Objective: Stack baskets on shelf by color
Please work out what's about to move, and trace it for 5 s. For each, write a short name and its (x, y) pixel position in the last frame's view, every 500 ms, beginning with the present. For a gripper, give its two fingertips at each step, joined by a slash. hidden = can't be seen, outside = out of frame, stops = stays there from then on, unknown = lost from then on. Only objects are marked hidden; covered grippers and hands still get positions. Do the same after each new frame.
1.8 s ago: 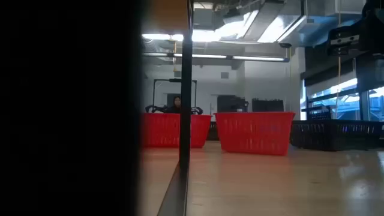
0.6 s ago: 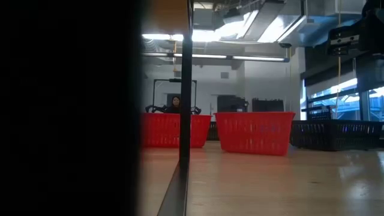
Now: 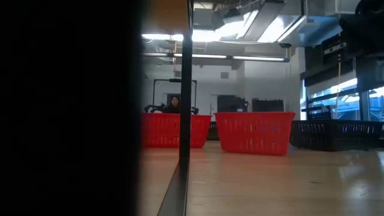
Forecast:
blue plastic basket: (271, 133) (271, 133) (271, 133) (271, 133) (271, 133) (271, 133) (271, 133) (271, 133) (273, 128) (275, 109) (245, 59)
black robot gripper: (311, 59)/(313, 58) (301, 18)/(303, 19) (282, 17)/(285, 18) (271, 26)/(274, 28) (267, 50)/(272, 53) (267, 84)/(273, 86) (268, 114)/(274, 115) (269, 126)/(273, 127) (271, 125)/(273, 125) (274, 106)/(276, 106) (251, 63)/(254, 62)

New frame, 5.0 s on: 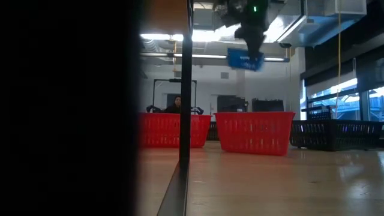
blue plastic basket: (245, 59) (222, 31) (216, 21) (213, 22) (213, 21) (213, 19) (213, 20) (213, 21) (213, 20) (209, 22) (205, 26)
black robot gripper: (251, 63)/(254, 62) (238, 34)/(240, 34) (234, 24)/(236, 25) (234, 24)/(236, 25) (234, 24)/(235, 24) (233, 23)/(235, 24) (232, 24)/(234, 24) (233, 24)/(234, 25) (232, 24)/(234, 25) (226, 25)/(228, 25) (223, 16)/(229, 20)

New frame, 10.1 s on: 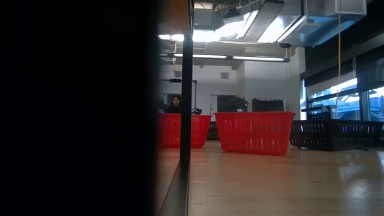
red plastic basket: (254, 133) (254, 133) (254, 133) (254, 133) (254, 133) (255, 129) (255, 124) (255, 119) (230, 62) (214, 25) (208, 6)
black robot gripper: outside (270, 56)/(266, 49) (267, 92)/(264, 88) (267, 112)/(264, 110) (264, 119)/(263, 118) (263, 116)/(262, 115) (263, 112)/(262, 111) (263, 108)/(262, 107) (237, 45)/(237, 44) (222, 18)/(224, 17) (217, 4)/(219, 4)

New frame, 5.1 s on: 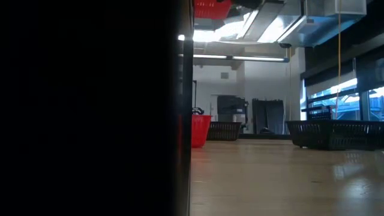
red plastic basket: (207, 3) (208, 1) (207, 2) (207, 4) (207, 5) (208, 6) (208, 8) (206, 12) (202, 9) (197, 7) hidden

